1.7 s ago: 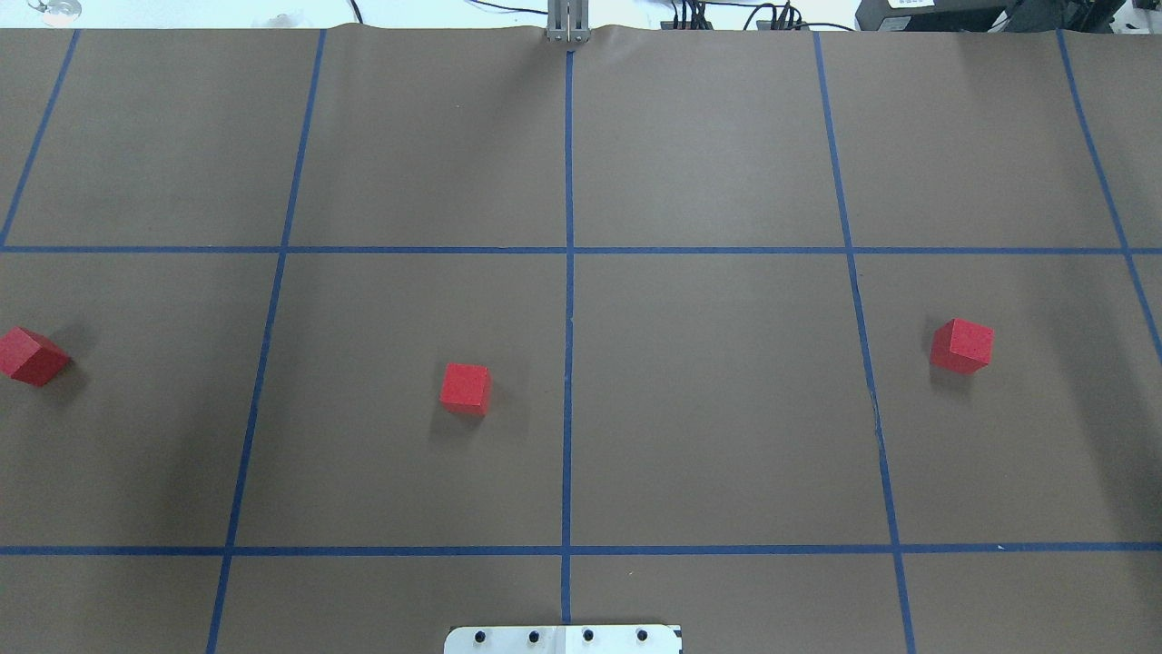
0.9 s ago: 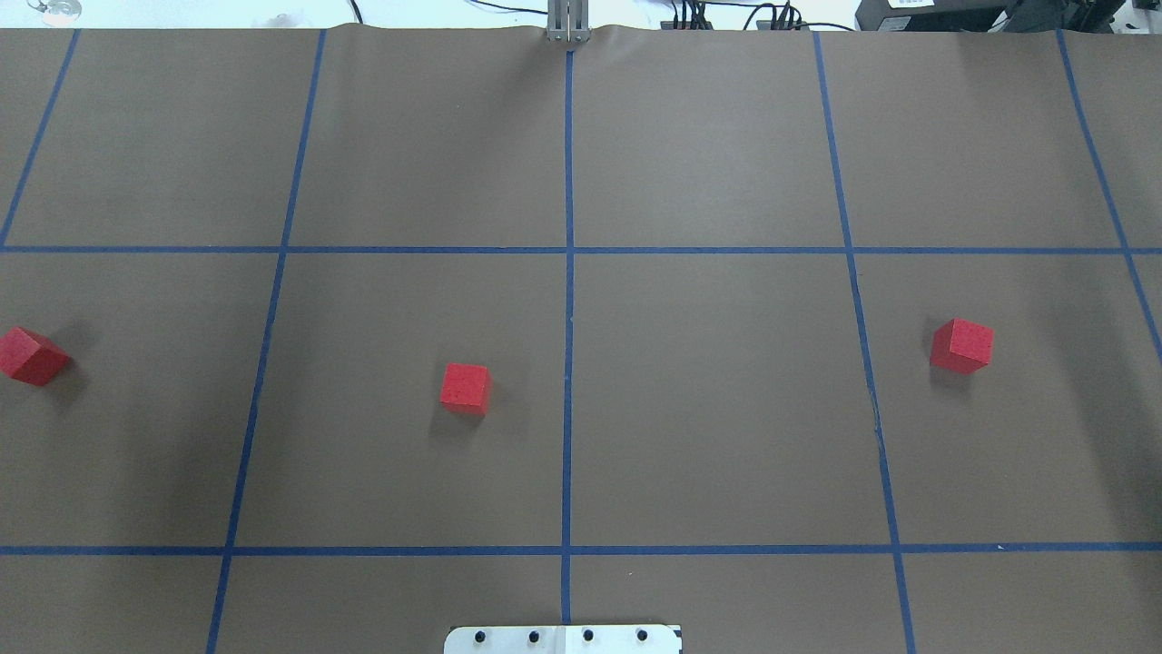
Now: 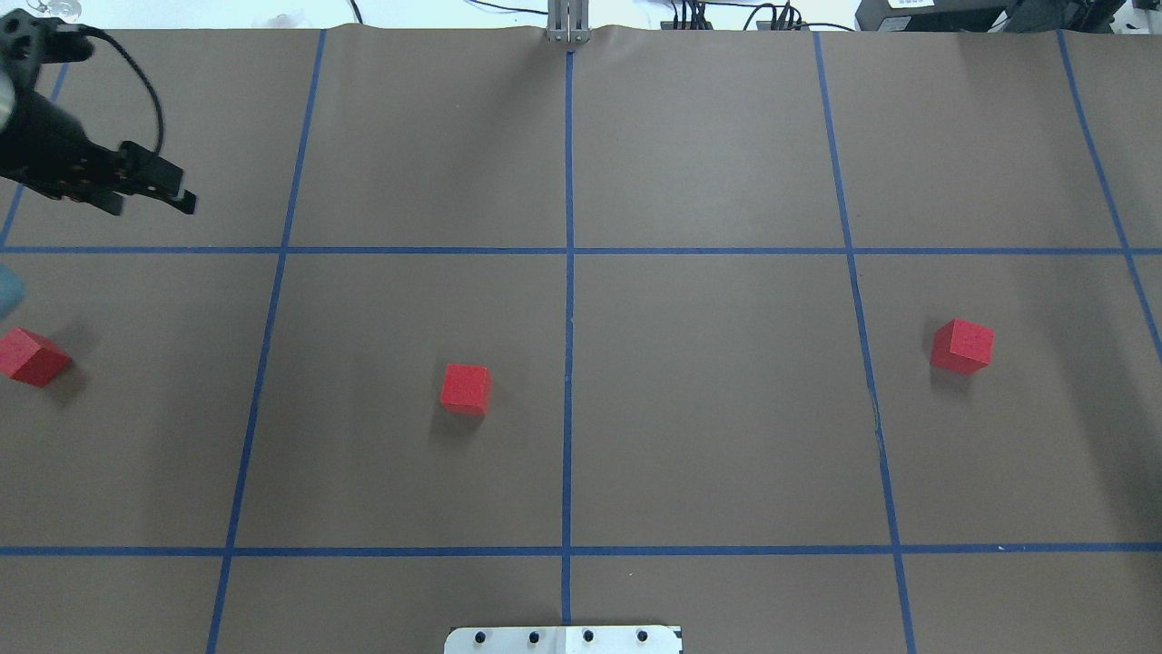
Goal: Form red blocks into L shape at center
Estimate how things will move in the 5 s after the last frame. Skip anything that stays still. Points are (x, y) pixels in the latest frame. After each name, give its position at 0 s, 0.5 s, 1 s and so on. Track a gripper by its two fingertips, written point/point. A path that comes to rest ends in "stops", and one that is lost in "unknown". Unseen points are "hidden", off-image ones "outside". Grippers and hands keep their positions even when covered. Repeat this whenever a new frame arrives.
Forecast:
red cube: (465, 389) (465, 389) (465, 389) (465, 389) (465, 389) (471, 388) (486, 350) (521, 305) (568, 269) (568, 275) (566, 283)
robot's left gripper: (113, 205)/(181, 206) (289, 276)/(358, 274) (386, 360)/(457, 363) (427, 372)/(495, 376) (428, 379)/(495, 383) (440, 394)/(504, 399) (462, 366)/(501, 368) (522, 292)/(562, 291) (551, 274)/(589, 273) (546, 281)/(583, 280) (550, 291)/(587, 290)

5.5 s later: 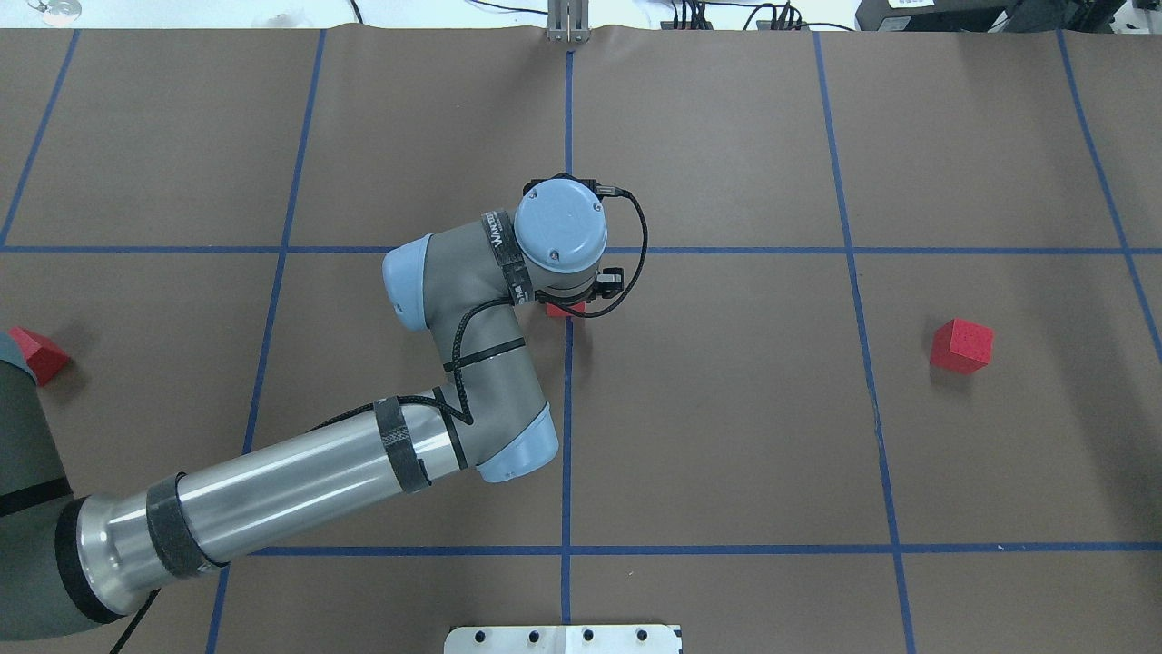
red cube: (962, 345) (962, 345) (962, 345) (962, 345) (962, 345) (962, 345) (962, 345) (962, 346) (961, 347) (861, 327) (754, 310)
robot's left gripper: (545, 295)/(585, 295) (545, 271)/(612, 269) (470, 191)/(547, 182) (319, 176)/(398, 174) (294, 177)/(372, 176) (293, 178)/(370, 177) (291, 179)/(368, 179) (289, 181)/(366, 181) (283, 185)/(361, 186) (232, 173)/(310, 178) (77, 167)/(155, 184)
robot's right gripper: outside outside outside (1052, 288)/(1109, 263) (1001, 298)/(1065, 295) (951, 324)/(1018, 338) (945, 333)/(1010, 347) (935, 340)/(1000, 353) (939, 342)/(983, 350) (897, 318)/(934, 324) (731, 306)/(773, 308)

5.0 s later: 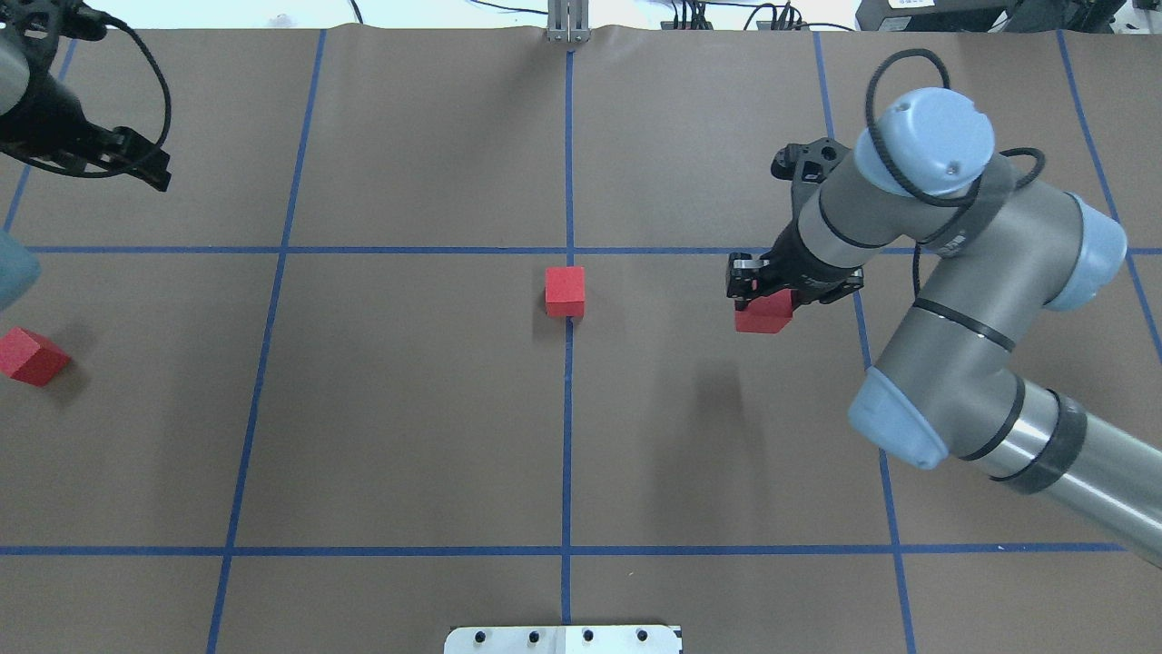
red cube: (764, 307) (656, 331) (567, 348) (542, 338) (560, 334) (566, 330) stops
robot's left gripper: (89, 167)/(167, 183) (4, 183)/(80, 205) (1, 185)/(75, 207) (2, 186)/(76, 208) (13, 183)/(84, 204) (17, 181)/(87, 202) stops
robot's right gripper: (743, 304)/(784, 307) (634, 340)/(678, 338) (541, 343)/(585, 345) (524, 333)/(565, 338) (544, 332)/(584, 336) (550, 326)/(589, 329) stops

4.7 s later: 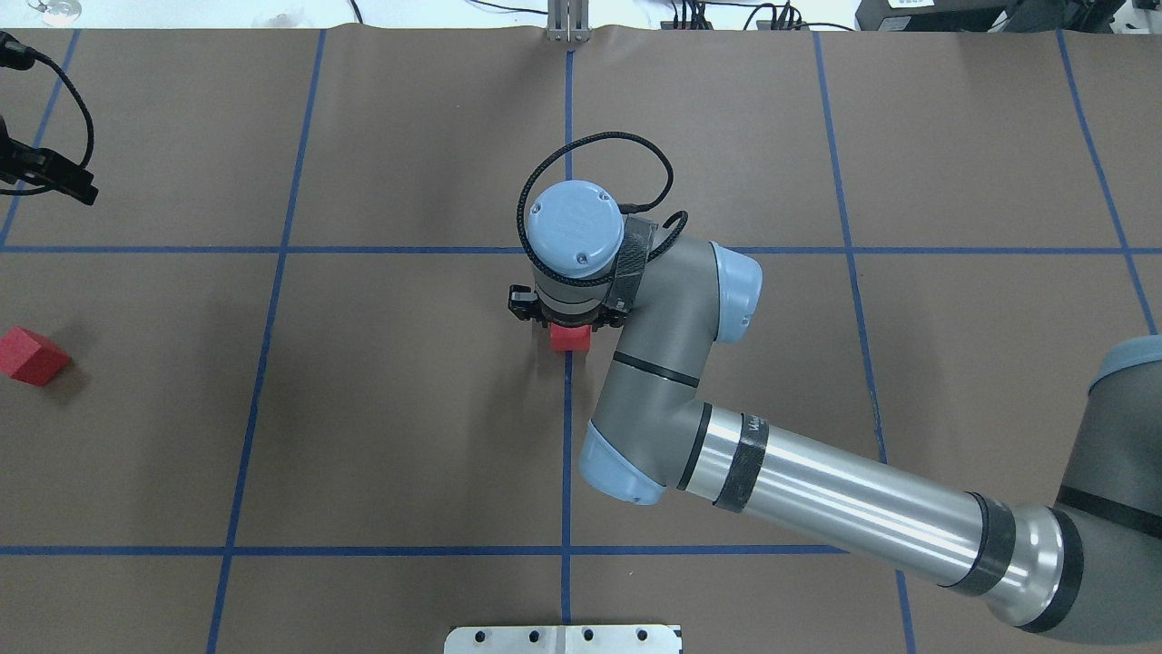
robot's left gripper: (19, 177)/(90, 197) (20, 177)/(91, 197) (14, 180)/(84, 200) outside/(47, 244) outside/(17, 276) outside/(19, 310) (0, 322)/(58, 342) outside/(52, 354) outside/(45, 361) outside/(40, 367) outside/(43, 370)
robot's right gripper: (550, 321)/(591, 324) (547, 318)/(595, 322) (542, 295)/(607, 301) (597, 259)/(669, 263) (668, 251)/(741, 248) (684, 257)/(756, 253) (689, 260)/(759, 256) stops

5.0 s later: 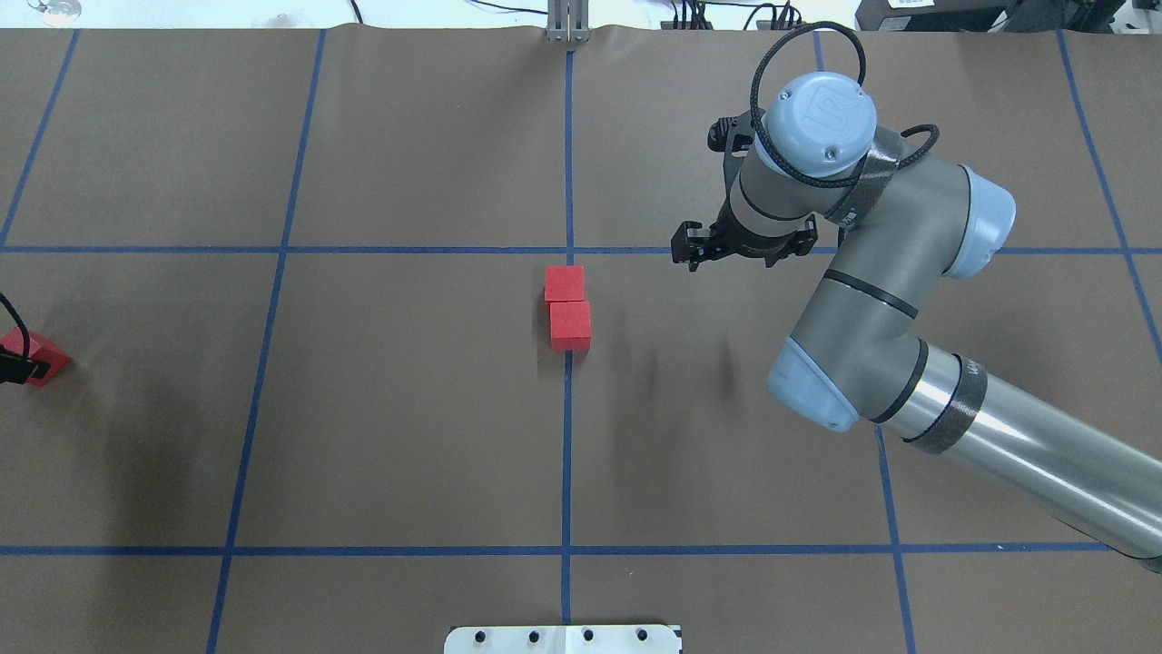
red cube: (31, 356) (31, 356) (33, 357) (45, 341) (87, 301) (151, 251) (266, 247) (374, 272) (430, 283) (460, 275) (490, 267)
robot's left gripper: outside/(43, 370) outside/(46, 372) (3, 346)/(48, 372) (22, 346)/(51, 363) (66, 285)/(101, 294) (134, 241)/(172, 229) (241, 250)/(274, 226) (362, 290)/(387, 259) (426, 306)/(443, 272) (450, 306)/(464, 272) (485, 287)/(493, 252)
robot's right gripper: (694, 264)/(764, 260) (694, 264)/(763, 260) (694, 264)/(763, 260) (694, 263)/(764, 259) (706, 252)/(776, 248) (788, 228)/(857, 215) (870, 234)/(935, 217) (931, 252)/(993, 234) (946, 256)/(1008, 238) stops

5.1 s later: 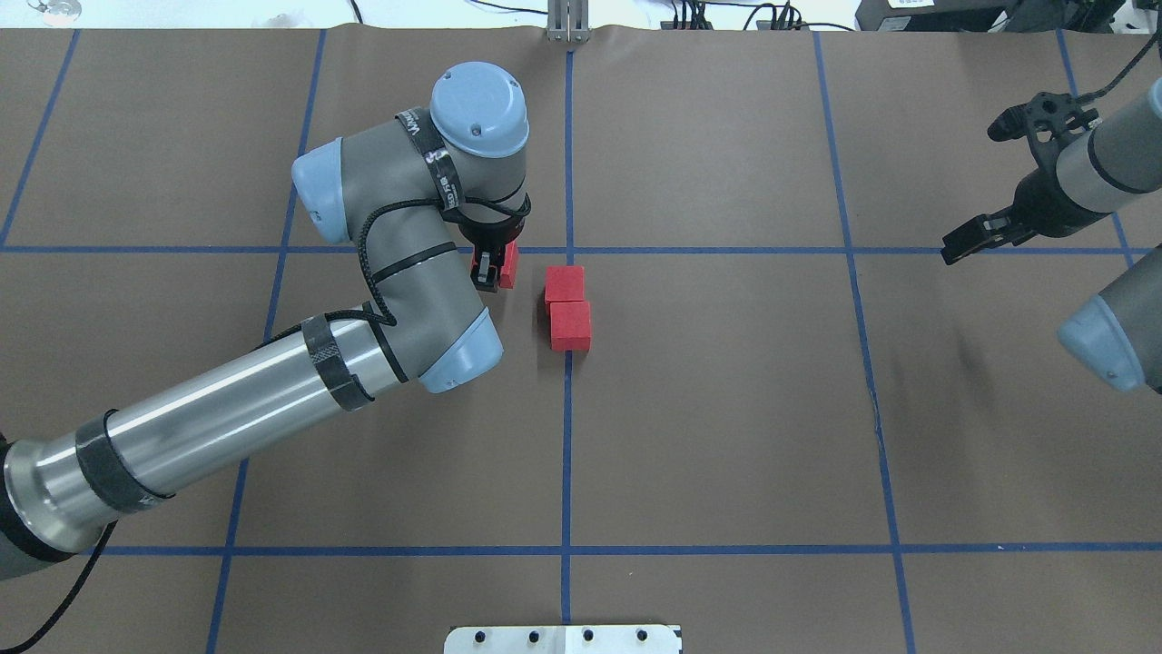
red cube: (496, 265) (504, 263) (510, 276) (515, 282) (518, 287) (522, 288) stops
robot's left gripper: (490, 282)/(498, 247) (501, 279)/(507, 244) (508, 294)/(514, 260) (513, 298)/(520, 263) (517, 304)/(524, 269) (520, 303)/(527, 268) stops

